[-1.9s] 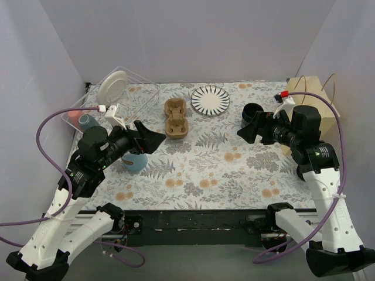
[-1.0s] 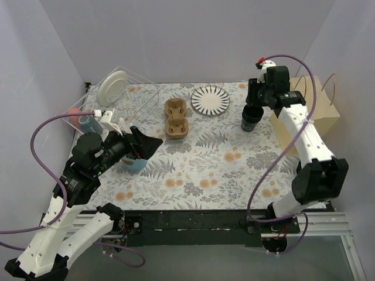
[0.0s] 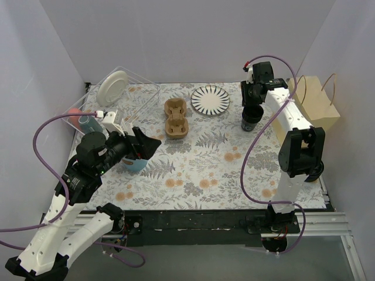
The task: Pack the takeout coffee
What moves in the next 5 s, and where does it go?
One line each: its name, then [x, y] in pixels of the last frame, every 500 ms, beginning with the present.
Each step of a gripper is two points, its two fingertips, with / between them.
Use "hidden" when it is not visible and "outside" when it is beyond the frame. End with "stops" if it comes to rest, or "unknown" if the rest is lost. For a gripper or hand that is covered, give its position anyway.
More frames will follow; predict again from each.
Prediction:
robot's right gripper: [243, 105]/[249, 104] [244, 108]/[248, 107] [245, 109]/[246, 109] [246, 109]/[246, 109] [248, 108]/[248, 108] [248, 109]/[248, 109] [250, 109]/[250, 109] [251, 105]/[251, 105] [248, 106]/[251, 106] stops

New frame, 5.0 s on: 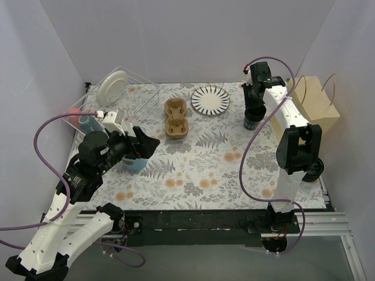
smoky translucent coffee cup: [254, 116] [254, 116] [255, 115] [256, 114] [258, 109] [260, 96] [222, 124] [208, 144] [203, 153] stops
robot's left gripper: [140, 139]/[159, 140] [140, 139]/[159, 140] [140, 140]/[159, 140] [140, 140]/[159, 140] [140, 140]/[159, 140] [138, 138]/[158, 139] [128, 130]/[149, 130] [120, 130]/[141, 129] [120, 132]/[141, 131] [123, 135]/[145, 134] [135, 141]/[155, 142]
robot's right gripper: [247, 108]/[250, 108] [247, 110]/[249, 109] [248, 110]/[248, 110] [249, 109]/[249, 109] [252, 104]/[252, 104] [253, 93]/[253, 93] [217, 125]/[217, 125] [195, 153]/[195, 153] [191, 158]/[196, 154] [217, 134]/[224, 131] [282, 155]/[292, 156]

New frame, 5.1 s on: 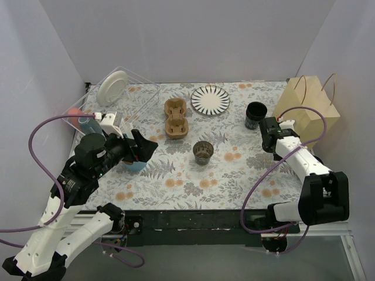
black coffee lid: [311, 167] [311, 167] [311, 167] [311, 167] [311, 167] [311, 167] [312, 166] [313, 166] hidden [261, 147] [214, 134]
robot's left gripper: [138, 141]/[158, 143] [141, 141]/[161, 143] [142, 141]/[162, 143] [143, 142]/[163, 144] [143, 141]/[162, 142] [143, 140]/[162, 142] [142, 140]/[162, 142] [141, 140]/[161, 142] [141, 140]/[161, 142] [145, 135]/[164, 136] [167, 130]/[181, 132]
robot's right gripper: [289, 160]/[299, 161] [295, 159]/[302, 160] [296, 158]/[303, 159] [297, 161]/[305, 163] [299, 162]/[304, 162] [301, 162]/[303, 163] [302, 162]/[303, 162] [302, 162]/[303, 162] [297, 154]/[298, 154] [254, 145]/[254, 145] [210, 133]/[210, 133]

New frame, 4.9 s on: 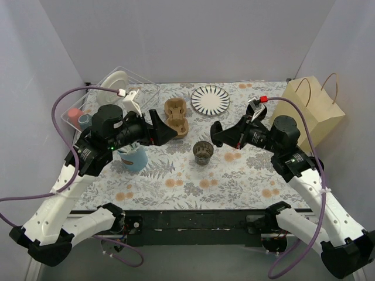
black coffee lid: [217, 134] [208, 136] [206, 137] [206, 138] [207, 138] [204, 135] [200, 134] [202, 141] [204, 146] [203, 147] [202, 148]
robot's left gripper: [162, 131]/[177, 132] [172, 124]/[183, 129] [183, 125]/[189, 131] [191, 126]/[195, 132] [199, 130]/[202, 135] [202, 133]/[202, 134] [192, 124]/[193, 124] [194, 140]/[195, 140] [193, 144]/[195, 144] stops
robot's right gripper: [214, 134]/[215, 134] [212, 138]/[212, 138] [212, 139]/[212, 139] [212, 139]/[212, 139] [212, 139]/[212, 139] [213, 142]/[210, 140] [211, 122]/[220, 118] [220, 140]/[235, 136] [221, 147]/[236, 143] stops

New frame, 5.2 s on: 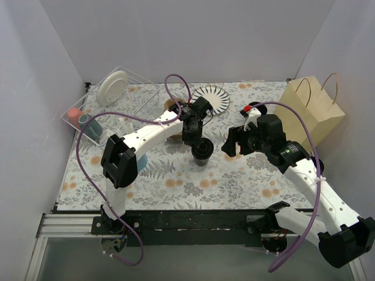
robot's left gripper: [193, 146]/[196, 146] [193, 145]/[196, 145] [190, 143]/[198, 143] [178, 143]/[191, 141] [180, 145]/[194, 142] [182, 148]/[194, 145] [184, 153]/[195, 150] [188, 154]/[193, 152] [189, 155]/[194, 153] [191, 155]/[195, 153] [192, 154]/[196, 153]
robot's right gripper: [222, 147]/[237, 143] [222, 147]/[237, 143] [217, 143]/[231, 141] [209, 147]/[221, 145] [206, 146]/[217, 144] [204, 148]/[214, 146] stops

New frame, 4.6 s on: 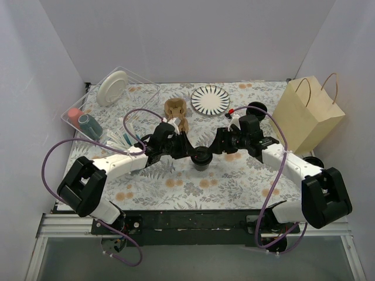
robot's right gripper: [208, 150]/[216, 149] [205, 149]/[214, 148] [207, 154]/[213, 154] [209, 151]/[215, 151] [210, 153]/[214, 153] [214, 154]/[216, 154] [216, 156]/[217, 156] [216, 155]/[217, 156] [219, 150]/[221, 151] stops

